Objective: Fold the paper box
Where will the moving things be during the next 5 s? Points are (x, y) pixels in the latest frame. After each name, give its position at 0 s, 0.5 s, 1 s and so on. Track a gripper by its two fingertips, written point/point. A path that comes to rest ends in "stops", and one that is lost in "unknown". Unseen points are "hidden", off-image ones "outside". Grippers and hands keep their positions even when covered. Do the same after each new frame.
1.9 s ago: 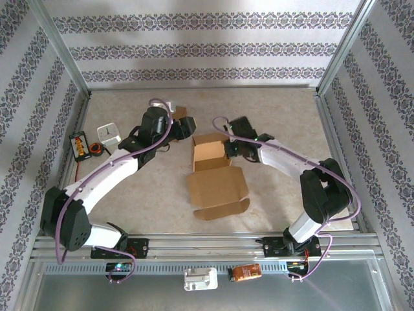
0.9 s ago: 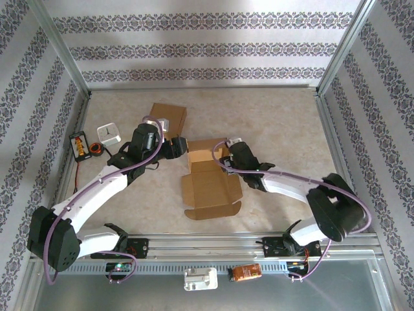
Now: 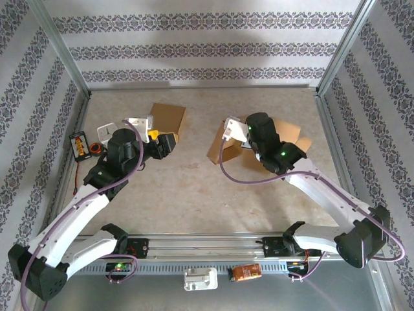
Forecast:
brown cardboard box with flaps: (257, 144) (267, 159) (250, 158) (246, 154) (246, 154) (229, 148) (201, 144) stops
robot's left gripper: (159, 133)/(174, 135) (154, 136)/(169, 139) (157, 139)/(173, 142) (183, 151)/(194, 157) (212, 165)/(220, 180) (190, 151)/(206, 162) (172, 158)/(190, 158) (177, 171)/(184, 171) (174, 156)/(187, 157) (164, 124)/(178, 123) (171, 123)/(183, 122)
robot's right gripper: (247, 123)/(247, 122) (234, 155)/(232, 153) (226, 165)/(219, 157) (253, 163)/(277, 160) (257, 183)/(269, 190) (247, 177)/(249, 177) (220, 168)/(224, 168) (218, 157)/(232, 159) (228, 142)/(246, 145) (220, 114)/(237, 117) (219, 121)/(228, 122)

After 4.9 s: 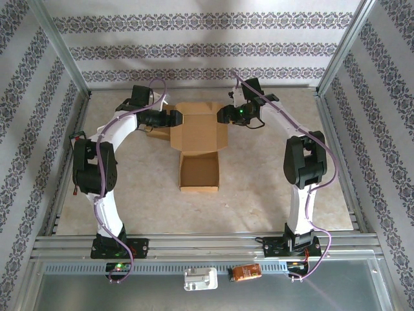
brown cardboard box with flaps: (199, 144) (199, 144) (199, 144) (198, 151) (195, 149) (204, 145) (212, 142) (212, 142) (212, 143) (212, 151) (212, 153)
robot's left gripper: (170, 122)/(182, 121) (174, 122)/(182, 121) (172, 125)/(181, 121) (175, 130)/(186, 126) (176, 130)/(186, 127) (186, 124)/(188, 124) (190, 124)/(191, 124) (192, 124)/(192, 124) (189, 121)/(194, 126) (164, 116)/(173, 115) (169, 130)/(177, 126)
robot's right gripper: (219, 120)/(229, 122) (220, 121)/(227, 122) (217, 122)/(226, 124) (214, 129)/(223, 133) (216, 129)/(217, 129) (216, 119)/(232, 115) (219, 126)/(223, 104) (216, 112)/(216, 100) (214, 113)/(214, 112) (211, 125)/(211, 122) (212, 138)/(211, 134)

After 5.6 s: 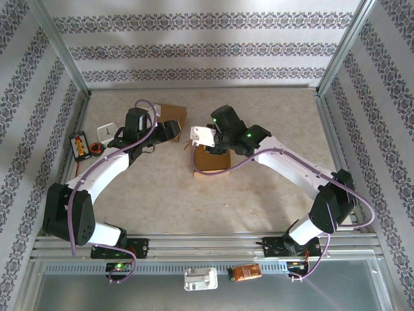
robot's left gripper: (170, 130)/(179, 127) (170, 132)/(178, 129) (168, 142)/(179, 138) (171, 148)/(183, 160) (179, 152)/(191, 165) (182, 143)/(192, 149) (176, 137)/(194, 149) (183, 135)/(193, 143) (186, 135)/(193, 138) (191, 139)/(198, 141) (189, 146)/(197, 148)
robot's right gripper: (206, 144)/(208, 133) (222, 111)/(237, 103) (248, 118)/(263, 126) (246, 152)/(260, 141) (233, 149)/(243, 141) (229, 140)/(238, 136) (229, 141)/(241, 133) (229, 136)/(237, 131) (227, 134)/(233, 132) (226, 134)/(230, 134) (225, 144)/(229, 143)

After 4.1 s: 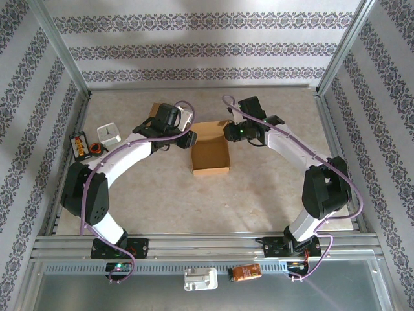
robot's left gripper: (187, 135)/(195, 138) (191, 141)/(198, 143) (188, 148)/(197, 150) (186, 146)/(197, 149) (183, 142)/(197, 145) (176, 135)/(192, 142) (180, 134)/(194, 141) (186, 136)/(195, 139) (188, 138)/(196, 140) (192, 138)/(198, 139) (192, 137)/(198, 138)
robot's right gripper: (227, 133)/(233, 132) (225, 136)/(230, 135) (225, 145)/(229, 144) (222, 143)/(236, 140) (222, 135)/(233, 131) (220, 136)/(238, 127) (222, 131)/(234, 126) (224, 131)/(232, 129) (224, 133)/(229, 131) stops

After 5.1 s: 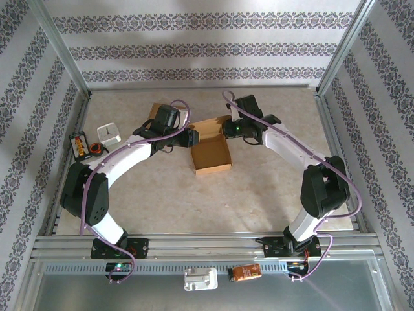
robot's left gripper: (192, 137)/(198, 138) (190, 147)/(196, 148) (186, 151)/(194, 153) (177, 140)/(183, 139) (179, 134)/(184, 131) (189, 140)/(194, 136) (186, 145)/(191, 142) (182, 139)/(191, 137) (184, 153)/(192, 152) (184, 149)/(194, 147) (184, 154)/(194, 151)
robot's right gripper: (224, 129)/(226, 129) (227, 143)/(229, 143) (227, 149)/(236, 147) (235, 134)/(246, 137) (227, 121)/(233, 126) (222, 134)/(226, 136) (222, 143)/(227, 145) (219, 136)/(231, 139) (220, 150)/(230, 152) (221, 145)/(229, 147) (223, 146)/(227, 147)

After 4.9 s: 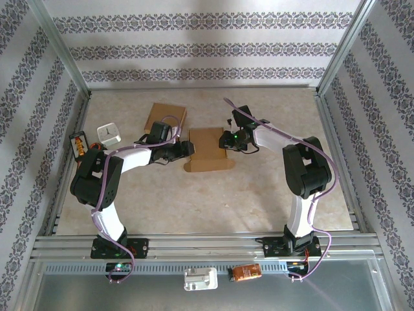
brown cardboard box with flaps: (208, 150) (212, 148) (217, 145) (218, 144) (220, 143) (214, 136) (211, 131) (210, 127) (209, 131) (209, 140) (211, 153)
robot's left gripper: (185, 154)/(194, 151) (184, 152)/(193, 148) (189, 144)/(198, 137) (196, 147)/(204, 138) (207, 144)/(211, 138) (201, 140)/(206, 134) (199, 133)/(203, 126) (199, 131)/(203, 124) (198, 131)/(202, 123) (171, 115)/(185, 109) (155, 127)/(175, 148)
robot's right gripper: (222, 146)/(227, 147) (228, 145)/(229, 145) (235, 144)/(235, 145) (236, 145)/(236, 145) (237, 144)/(237, 144) (231, 133)/(242, 132) (210, 158)/(222, 136) (210, 144)/(214, 124) (212, 135)/(214, 126) (217, 145)/(219, 134) (216, 157)/(215, 146)

